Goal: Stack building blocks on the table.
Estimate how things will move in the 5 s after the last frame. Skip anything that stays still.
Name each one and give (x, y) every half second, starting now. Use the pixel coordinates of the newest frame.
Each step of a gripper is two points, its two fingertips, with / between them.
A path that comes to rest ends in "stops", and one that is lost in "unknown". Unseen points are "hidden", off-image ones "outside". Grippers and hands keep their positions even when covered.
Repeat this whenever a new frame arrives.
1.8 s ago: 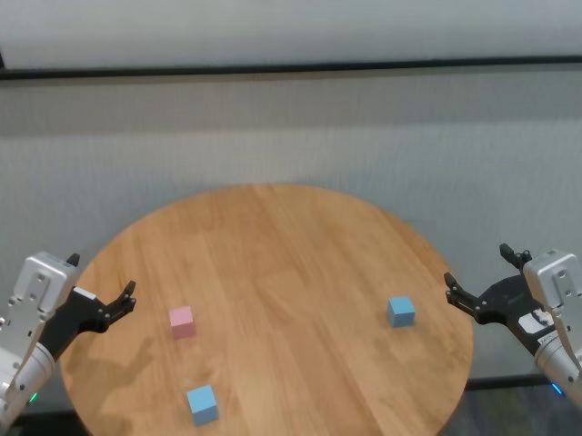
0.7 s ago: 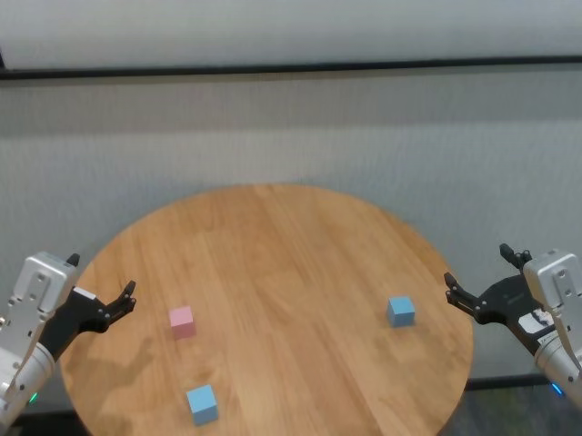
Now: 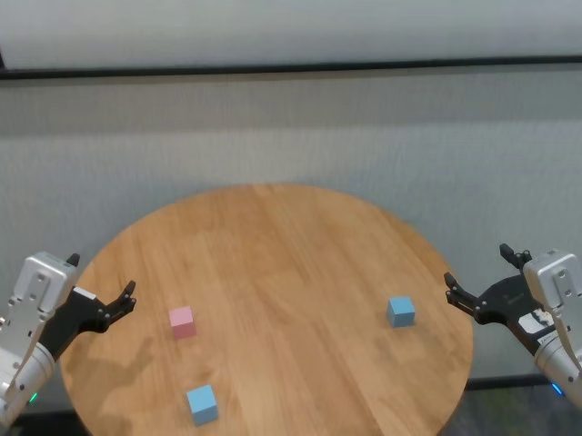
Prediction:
left gripper: (76, 255)/(133, 282) (57, 240)/(113, 275) (84, 257)/(134, 297) (119, 281)/(163, 328) (162, 323)/(199, 378) (185, 353)/(217, 411) (190, 358)/(220, 416) (195, 364)/(223, 420) (198, 365)/(224, 421) stops

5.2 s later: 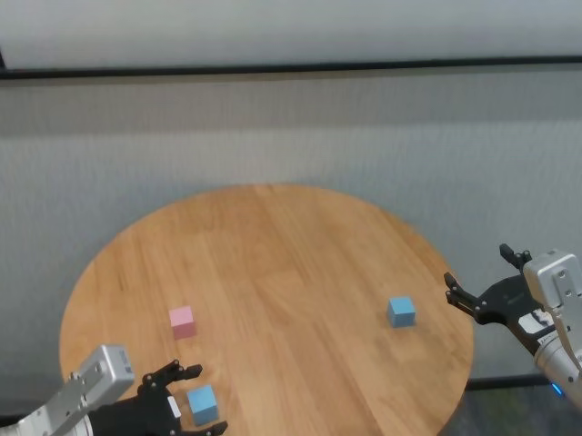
light blue cube: (202, 405) (202, 405) (202, 405) (202, 405) (203, 404) (204, 401) (227, 359) (251, 324) (267, 319) (281, 326) (287, 330)
left gripper: (201, 369)/(226, 424) (201, 372)/(226, 426) (202, 374)/(227, 428) (203, 378)/(227, 429) (205, 384)/(224, 425) (205, 386)/(220, 415) (225, 345)/(240, 370) (248, 310)/(265, 334) (264, 305)/(280, 328) (278, 312)/(295, 335) (285, 316)/(301, 339)

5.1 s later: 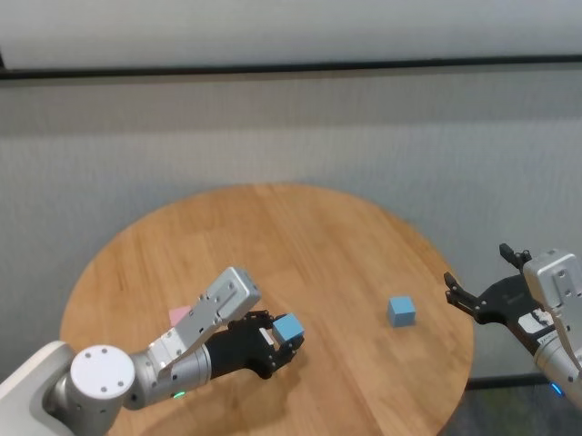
light blue cube: (288, 331) (287, 333) (284, 335) (281, 338) stops
left gripper: (286, 317)/(302, 340) (283, 320)/(300, 342) (280, 322)/(298, 343) (278, 321)/(297, 344) (268, 308)/(294, 339) (235, 281)/(269, 320) (180, 256)/(220, 299) (174, 250)/(215, 294) (177, 250)/(218, 293) stops
right gripper: (447, 274)/(502, 245) (447, 274)/(502, 245) (447, 274)/(502, 245) (447, 274)/(502, 245) (447, 274)/(502, 245) (447, 274)/(502, 245) (447, 274)/(502, 245) (432, 301)/(484, 270) (418, 318)/(470, 292) (397, 316)/(449, 292) (381, 315)/(432, 290)

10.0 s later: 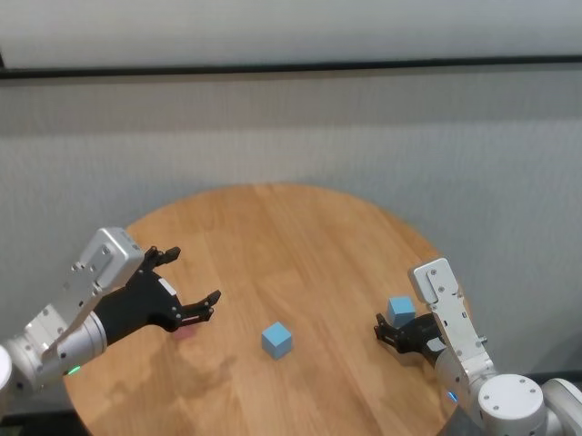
light blue cube: (401, 312) (401, 312) (401, 312) (401, 312) (401, 312) (406, 310) (411, 310) (404, 292) (362, 283) (310, 278) (295, 289)
right gripper: (378, 315)/(426, 291) (380, 314)/(426, 290) (379, 311)/(426, 288) (380, 310)/(426, 287) (383, 306)/(421, 291) (390, 303)/(417, 293) (396, 302)/(420, 293) (389, 284)/(413, 275) (346, 279)/(369, 267) (294, 277)/(316, 261) (279, 288)/(300, 271)

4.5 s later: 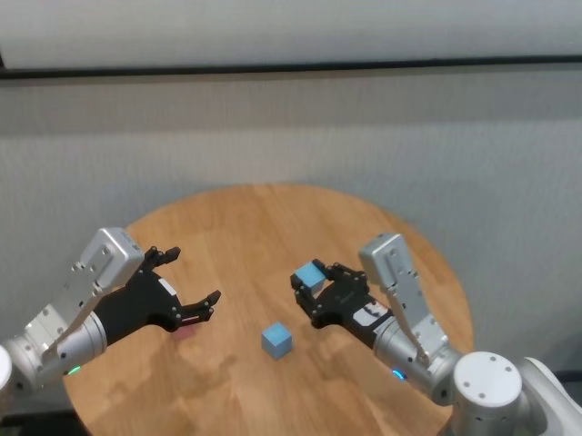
light blue cube: (310, 278) (295, 289) (279, 300) (279, 308) (276, 316) (277, 320) (276, 322) stops
right gripper: (294, 277)/(316, 261) (279, 288)/(300, 271) (264, 299)/(284, 282) (262, 307)/(283, 290) (260, 314)/(281, 297) (261, 319)/(281, 302) (259, 322)/(280, 305) (260, 322)/(281, 305) (259, 323)/(284, 302) (261, 311)/(299, 284) (285, 282)/(331, 253)

